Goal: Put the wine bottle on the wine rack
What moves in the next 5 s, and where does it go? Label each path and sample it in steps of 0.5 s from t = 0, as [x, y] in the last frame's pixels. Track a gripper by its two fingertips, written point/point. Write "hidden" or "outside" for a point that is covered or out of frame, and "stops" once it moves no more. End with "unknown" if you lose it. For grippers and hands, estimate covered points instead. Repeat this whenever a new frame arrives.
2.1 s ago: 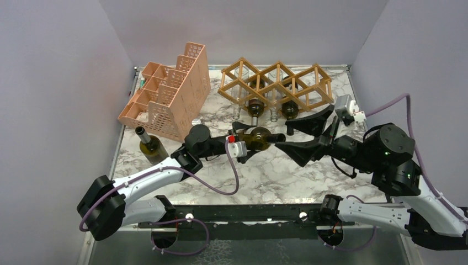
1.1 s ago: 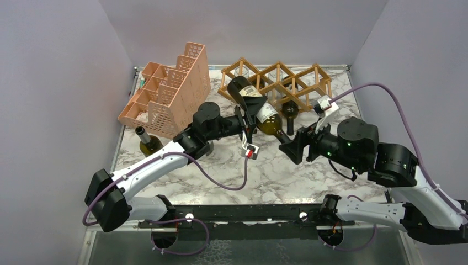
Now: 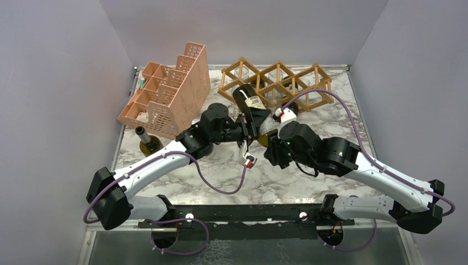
green wine bottle with white label: [256, 114] [257, 115] [292, 105] [295, 112] [297, 117] [304, 123] [311, 123] [309, 119] [311, 118] [311, 108] [312, 102]
robot's left gripper: [271, 113]/[263, 124] [271, 110]/[262, 124] [272, 97]/[267, 118] [257, 65]/[274, 89] [246, 82]/[267, 96] [243, 90]/[263, 103] [236, 90]/[257, 103] [227, 89]/[250, 102] [226, 89]/[249, 103] [224, 89]/[246, 103] [220, 90]/[242, 105]
robot's right gripper: [266, 153]/[273, 150] [269, 152]/[276, 149] [290, 142]/[297, 141] [294, 149]/[302, 149] [295, 153]/[303, 153] [300, 156]/[307, 157] [305, 155]/[312, 156] [302, 149]/[309, 150] [304, 147]/[311, 149] [307, 137]/[314, 137] [310, 129]/[317, 130]

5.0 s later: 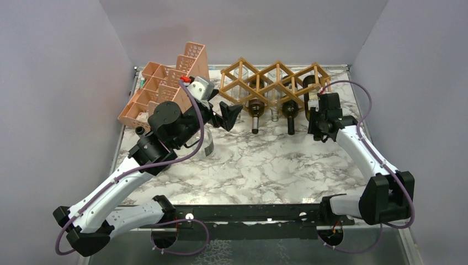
green wine bottle with white label: [312, 102] [311, 93] [310, 90] stops
robot's left gripper: [220, 90]/[242, 105] [224, 92]/[246, 107] [227, 91]/[249, 106] [227, 91]/[249, 106] [228, 91]/[249, 106] [227, 91]/[249, 106] [223, 87]/[245, 102] [202, 74]/[229, 87] [181, 72]/[211, 82] [164, 73]/[196, 82] [161, 76]/[193, 84]
robot's right gripper: [311, 129]/[317, 130] [309, 119]/[315, 120] [309, 116]/[315, 116] [309, 110]/[318, 110] [310, 105]/[317, 106] [308, 104]/[321, 105] [306, 91]/[320, 91] [272, 102]/[283, 97] [206, 139]/[216, 129] [188, 131]/[197, 122] [192, 130]/[197, 124]

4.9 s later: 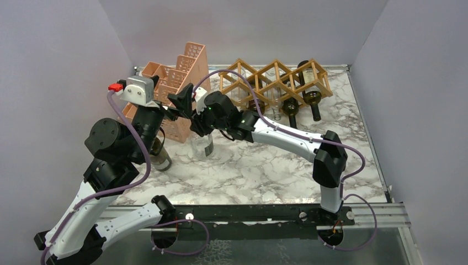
wide clear glass bottle: [202, 141] [210, 143] [219, 148] [224, 154] [224, 154] [224, 154] [223, 154] [223, 154] [222, 154] [225, 154] [226, 143]
robot's left gripper: [160, 75]/[193, 83] [168, 78]/[199, 86] [192, 79]/[221, 88] [209, 86]/[234, 95] [206, 114]/[227, 120] [207, 136]/[224, 139] [208, 136]/[221, 138] [210, 135]/[221, 137] [210, 133]/[219, 135] [209, 131]/[223, 134] [205, 112]/[222, 116]
robot's right gripper: [191, 129]/[196, 124] [210, 137]/[215, 132] [234, 155]/[239, 150] [244, 173]/[249, 168] [245, 176]/[250, 171] [244, 175]/[248, 171] [240, 175]/[247, 168] [236, 173]/[243, 167] [237, 170]/[241, 166] [240, 171]/[244, 166] [242, 169]/[246, 164]

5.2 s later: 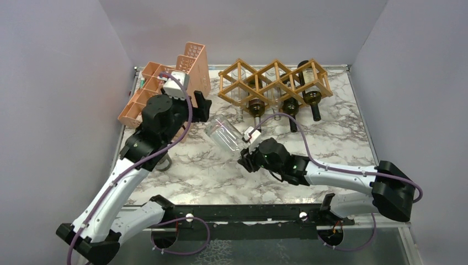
wide clear glass bottle: [227, 137] [243, 103] [259, 70] [266, 60] [262, 69] [257, 71] stops
robot's left gripper: [191, 97]/[211, 101] [176, 92]/[197, 96] [179, 98]/[200, 102] [181, 100]/[201, 103] stops
robot's right gripper: [238, 159]/[243, 154] [243, 130]/[249, 126] [263, 86]/[270, 86] [254, 89]/[261, 89] [259, 93]/[266, 93] [255, 95]/[261, 96] [253, 87]/[262, 88] [252, 85]/[266, 86] [252, 96]/[261, 97] [255, 95]/[261, 96] [252, 100]/[262, 101]

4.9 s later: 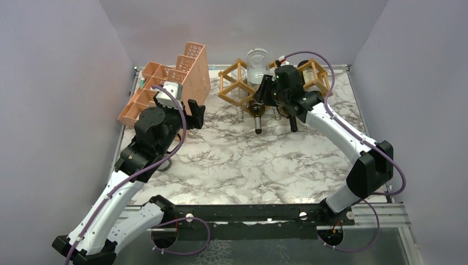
green wine bottle with brown label: [154, 151] [154, 151] [154, 151] [154, 151] [154, 151] [154, 151] [182, 147] [211, 143] [239, 148] [246, 151] [245, 153]
robot's left gripper: [183, 102]/[204, 106] [182, 101]/[203, 104] [164, 84]/[189, 87] [139, 74]/[167, 75] [135, 76]/[164, 77] [134, 77]/[163, 78] [135, 77]/[164, 78] [157, 89]/[185, 94] [202, 123]/[219, 139] [234, 142]/[240, 162] [247, 145]/[250, 167]
robot's right gripper: [253, 97]/[261, 98] [254, 95]/[268, 97] [237, 104]/[250, 99] [167, 145]/[178, 130] [131, 144]/[141, 129] [134, 135]/[137, 130] [151, 135]/[155, 129] [193, 120]/[199, 115] [236, 124]/[242, 120] [243, 126]/[249, 121] [236, 133]/[241, 127]

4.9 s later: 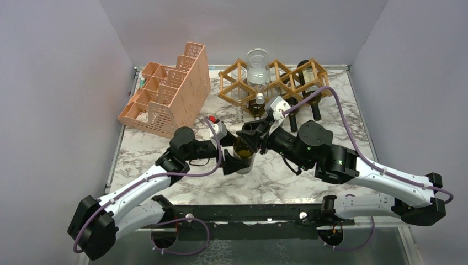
green wine bottle with brown label: [245, 152] [244, 156] [244, 149] [231, 141] [220, 141] [215, 142] [214, 144] [215, 143] [227, 129] [250, 99] [275, 67]
robot's left gripper: [245, 143]/[249, 164] [252, 151]/[251, 176] [251, 143]/[253, 164] [233, 124]/[237, 145] [224, 130]/[223, 147] [220, 130]/[217, 145] [220, 132]/[216, 147] [220, 132]/[216, 149] [220, 123]/[220, 141] [215, 116]/[223, 138] [202, 104]/[225, 119]
robot's right gripper: [237, 130]/[243, 125] [238, 139]/[242, 132] [242, 145]/[252, 125] [255, 143]/[268, 124] [243, 159]/[257, 142] [234, 169]/[246, 157] [231, 169]/[237, 163] [233, 169]/[238, 164] [246, 156]/[251, 151] [255, 137]/[262, 133] [271, 102]/[278, 100]

